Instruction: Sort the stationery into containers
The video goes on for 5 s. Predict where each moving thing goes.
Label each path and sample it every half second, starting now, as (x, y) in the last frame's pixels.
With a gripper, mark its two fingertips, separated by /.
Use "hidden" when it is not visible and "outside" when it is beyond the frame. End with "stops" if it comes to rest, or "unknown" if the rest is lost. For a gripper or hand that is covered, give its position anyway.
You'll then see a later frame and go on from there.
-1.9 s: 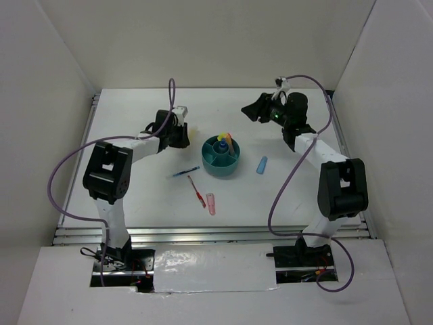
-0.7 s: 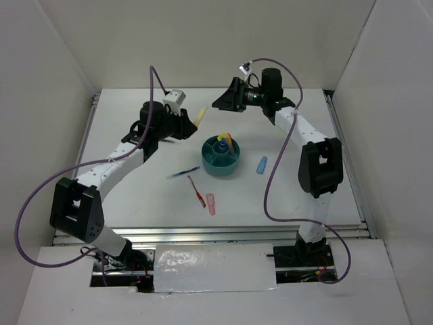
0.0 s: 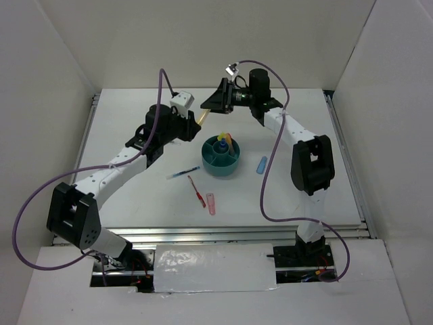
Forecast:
yellow highlighter: (203, 118) (200, 119) (201, 122) (199, 131) (198, 140) (196, 143) (196, 145) (197, 144) (194, 135) (205, 118) (220, 123)
robot's left gripper: (195, 124)/(200, 126) (185, 120)/(203, 130) (170, 127)/(181, 144) (185, 149)/(189, 161) (188, 147)/(192, 158) (189, 149)/(194, 157) (195, 152)/(197, 157) (197, 155)/(198, 157) (195, 151)/(197, 153) (201, 110)/(205, 117) (219, 115)/(222, 120)
robot's right gripper: (200, 107)/(204, 110) (199, 108)/(200, 109) (202, 110)/(202, 110) (196, 122)/(196, 123) (194, 128)/(194, 128) (192, 130)/(192, 131) (192, 132)/(191, 132) (192, 132)/(191, 133) (209, 104)/(215, 105) (249, 86)/(260, 85) (259, 97)/(271, 99)

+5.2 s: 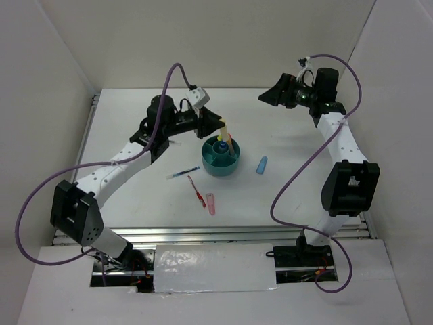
yellow highlighter: (224, 131) (228, 135) (231, 139) (232, 142) (234, 145) stops
robot's left gripper: (222, 119)/(225, 123) (232, 125)/(235, 128) (235, 123)/(238, 126) (233, 128)/(236, 131) (230, 124)/(237, 131) (201, 107)/(215, 116) (177, 124)/(192, 130) (169, 128)/(185, 134) stops
robot's right gripper: (260, 97)/(271, 99) (262, 97)/(273, 98) (266, 96)/(277, 98) (265, 98)/(276, 101) (267, 106)/(279, 107) (264, 139)/(278, 140) (262, 156)/(272, 156) (257, 164)/(267, 165) (259, 162)/(262, 162) (259, 148)/(259, 148) (254, 161)/(264, 161)

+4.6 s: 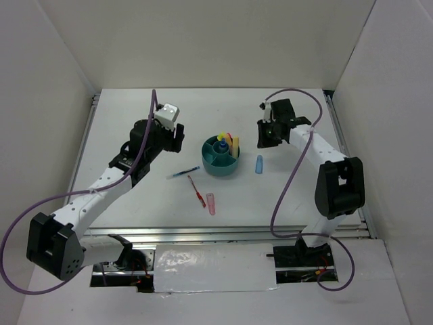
light blue translucent eraser: (259, 165) (259, 165) (258, 164) (256, 167) (257, 173) (268, 178) (263, 168) (256, 138) (240, 146) (225, 153) (221, 158)
robot's left gripper: (168, 128)/(184, 134) (167, 130)/(183, 136) (167, 132)/(183, 138) (168, 133)/(183, 139) (168, 132)/(183, 139) (167, 132)/(183, 138) (166, 132)/(183, 139) (167, 134)/(183, 140) (166, 137)/(182, 143) (163, 137)/(180, 142) (168, 144)/(183, 151)
robot's right gripper: (258, 147)/(261, 146) (254, 162)/(264, 162) (254, 164)/(261, 164) (253, 162)/(258, 162) (252, 171)/(258, 170) (265, 177)/(274, 175) (260, 168)/(265, 168) (250, 130)/(254, 130) (224, 144)/(227, 141) (217, 149)/(219, 145) (218, 154)/(221, 150)

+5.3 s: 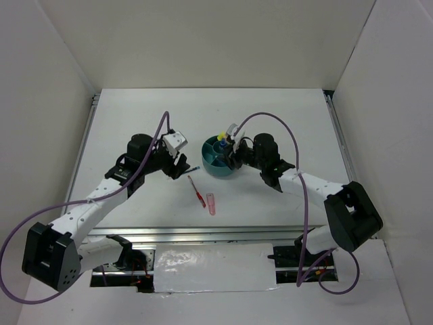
robot's left gripper: (180, 153)/(190, 165) (204, 182)/(202, 195) (212, 195)/(202, 203) (211, 200)/(200, 205) (214, 204)/(202, 209) (216, 205)/(205, 209) (219, 207)/(206, 211) (220, 210)/(209, 214) (218, 210)/(210, 213) (220, 199)/(215, 202) (230, 174)/(226, 178)
robot's right gripper: (217, 156)/(223, 148) (238, 133)/(248, 127) (272, 128)/(282, 128) (278, 128)/(288, 129) (278, 130)/(289, 131) (278, 130)/(289, 131) (279, 130)/(289, 131) (279, 131)/(289, 131) (279, 134)/(290, 135) stops

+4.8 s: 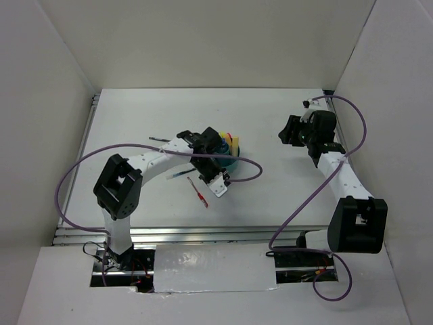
black pen with clear cap: (164, 140) hidden (164, 140) (164, 140) (164, 140) (164, 140) (164, 140) (164, 141) (164, 147) (168, 141) (177, 130)
robot's left gripper: (226, 185)/(222, 189) (228, 160)/(225, 166) (232, 159)/(229, 164) (231, 160)/(228, 165) (229, 150)/(225, 161) (175, 111)/(177, 119) (166, 134)/(166, 140) (173, 141)/(172, 147) (172, 147)/(172, 149) (177, 157)/(178, 159) (176, 121)/(177, 121)
robot's right gripper: (280, 134)/(290, 135) (280, 133)/(290, 134) (279, 133)/(290, 133) (279, 131)/(290, 132) (279, 129)/(290, 129) (279, 124)/(290, 124) (274, 119)/(285, 118) stops

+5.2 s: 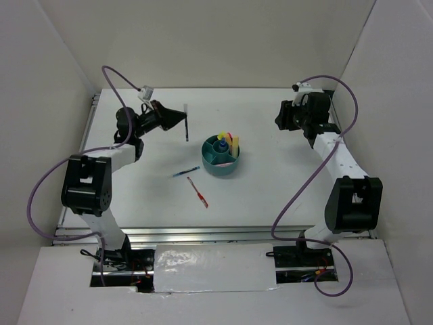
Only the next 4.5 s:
black pen with clear cap: (186, 123) (198, 125) (203, 132) (206, 141) (206, 149) stops
robot's left gripper: (184, 114)/(185, 114) (199, 116)/(199, 116) (202, 124)/(203, 125) (204, 132)/(205, 132) (202, 134)/(207, 135) (172, 133)/(176, 137) (164, 170)/(167, 174) (167, 176)/(169, 180) (170, 173)/(173, 178) (175, 169)/(178, 173)
robot's right gripper: (275, 120)/(286, 119) (276, 119)/(287, 118) (277, 119)/(289, 117) (274, 121)/(294, 119) (274, 122)/(294, 119) (274, 122)/(294, 120) (269, 123)/(289, 120) stops

